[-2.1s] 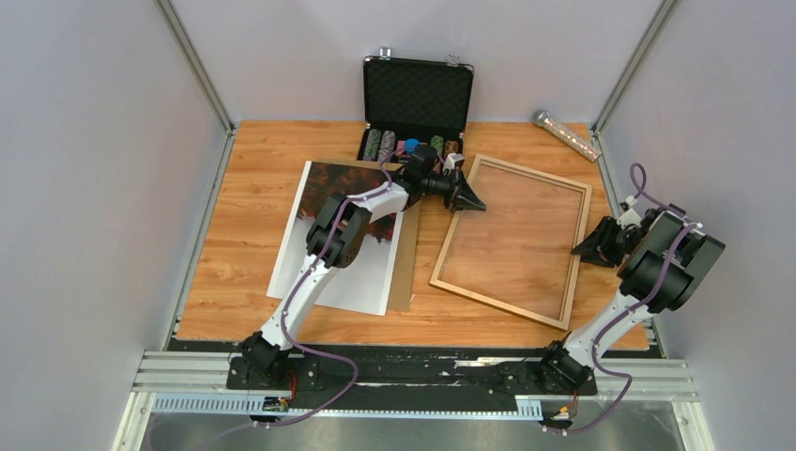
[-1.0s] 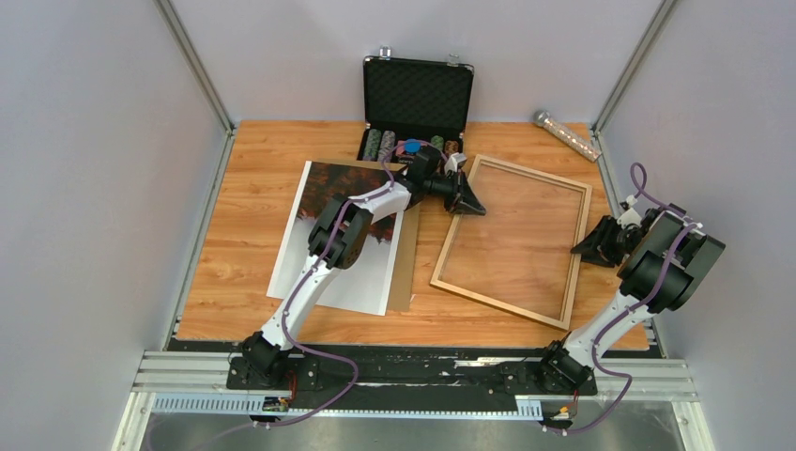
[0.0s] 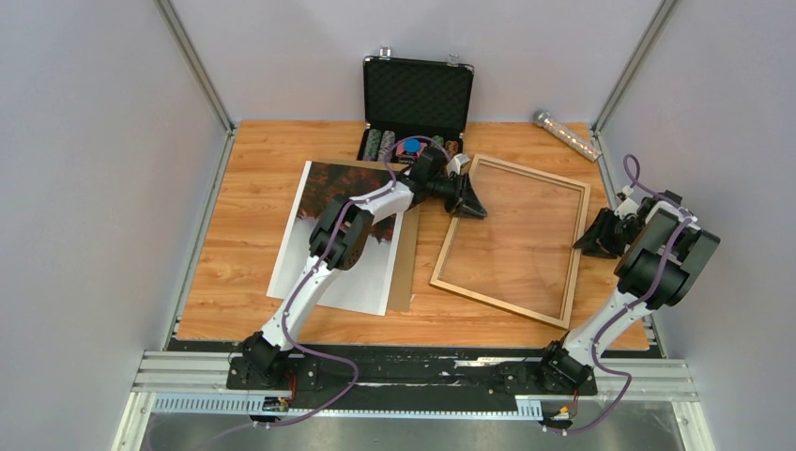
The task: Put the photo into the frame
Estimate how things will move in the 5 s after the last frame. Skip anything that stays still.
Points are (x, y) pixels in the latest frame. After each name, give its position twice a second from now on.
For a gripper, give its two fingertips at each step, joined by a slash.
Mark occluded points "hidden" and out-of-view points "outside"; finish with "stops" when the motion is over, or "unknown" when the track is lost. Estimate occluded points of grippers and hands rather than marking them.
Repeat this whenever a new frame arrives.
robot's left gripper: (484, 219)/(488, 216) (483, 221)/(487, 219) (483, 221)/(487, 219) (482, 222)/(486, 220) (482, 222)/(486, 220) (482, 222)/(486, 221) (482, 222)/(486, 221) (481, 222)/(488, 220) (477, 222)/(492, 218) (469, 222)/(489, 218) (460, 221)/(482, 219)
robot's right gripper: (575, 246)/(583, 252) (573, 243)/(583, 249) (575, 230)/(587, 237) (546, 217)/(560, 221) (512, 209)/(526, 209) (506, 215)/(519, 215) stops

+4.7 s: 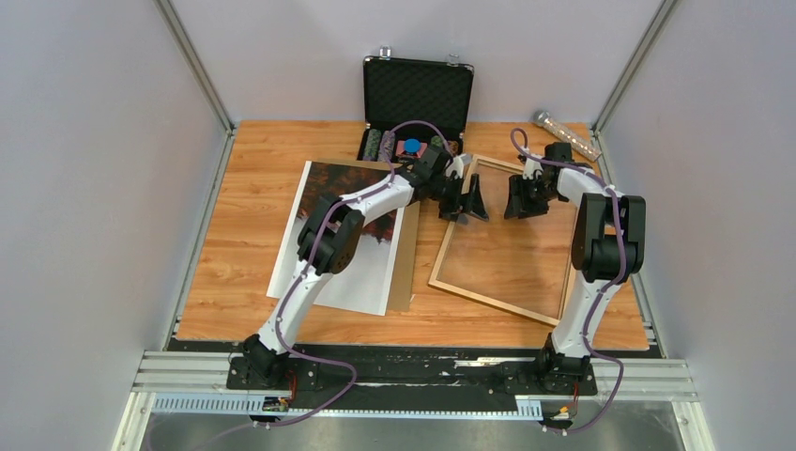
robot's left gripper: (465, 222)/(486, 218) (458, 221)/(480, 219) (447, 219)/(471, 217) (431, 223)/(456, 222) (431, 220)/(455, 221) (439, 221)/(461, 222) (436, 219)/(457, 224) (415, 206)/(436, 214) (374, 202)/(398, 208) (324, 196)/(353, 204) (273, 209)/(303, 212)
robot's right gripper: (507, 217)/(519, 217) (507, 217)/(519, 217) (507, 218)/(519, 218) (506, 217)/(520, 217) (516, 204)/(535, 203) (568, 218)/(588, 224) (570, 238)/(586, 244) (576, 237)/(579, 238) (576, 228)/(583, 230) (557, 207)/(579, 211) (456, 191)/(474, 186)

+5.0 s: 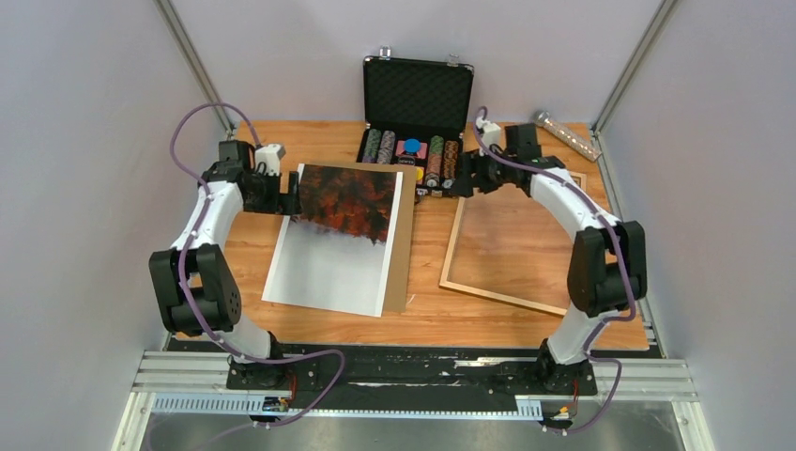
robot's left gripper: (272, 210)/(301, 212) (265, 223)/(291, 221) (268, 223)/(292, 221) (275, 235)/(297, 233) (278, 235)/(299, 236) (279, 234)/(299, 235) (278, 231)/(297, 232) (277, 230)/(296, 231) (279, 229)/(297, 231) (277, 229)/(293, 231) (285, 226)/(294, 227)
robot's right gripper: (451, 191)/(469, 185) (396, 209)/(411, 204) (388, 219)/(402, 217) (383, 229)/(396, 230) (379, 230)/(392, 231) (375, 227)/(386, 229) (379, 227)/(392, 227) (383, 235)/(397, 234) (377, 236)/(390, 235) stops

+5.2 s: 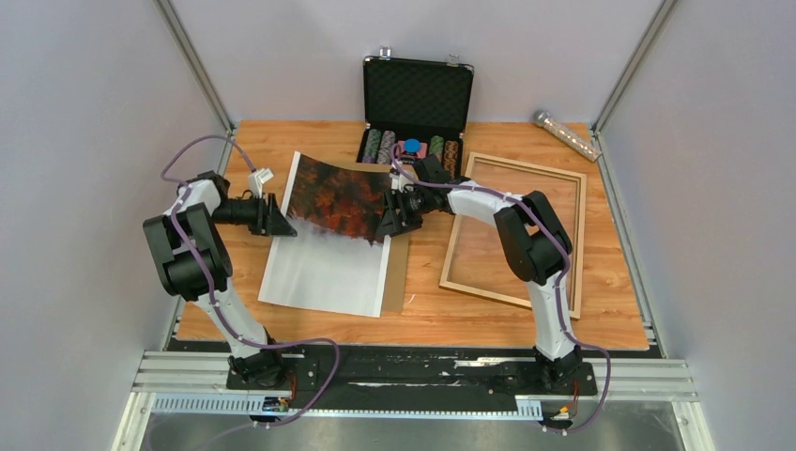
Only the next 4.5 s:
photo print with red foliage: (333, 234) (332, 232) (334, 224) (338, 189) (350, 135) (361, 151) (392, 187) (403, 203) (408, 211) (402, 215)
robot's left gripper: (290, 232)/(297, 233) (295, 230)/(297, 231) (298, 223)/(298, 223) (308, 191)/(308, 191) (321, 134)/(321, 134) (353, 162)/(353, 162) (402, 198)/(402, 198) (431, 216)/(431, 216) (438, 227)/(438, 227) (437, 239)/(437, 239)
robot's right gripper: (377, 236)/(390, 235) (377, 236)/(390, 235) (376, 230)/(394, 228) (384, 187)/(404, 181) (381, 164)/(402, 159) (403, 162)/(422, 157) (444, 154)/(461, 160) (458, 147)/(475, 161) (465, 157)/(482, 171) (465, 181)/(483, 195)

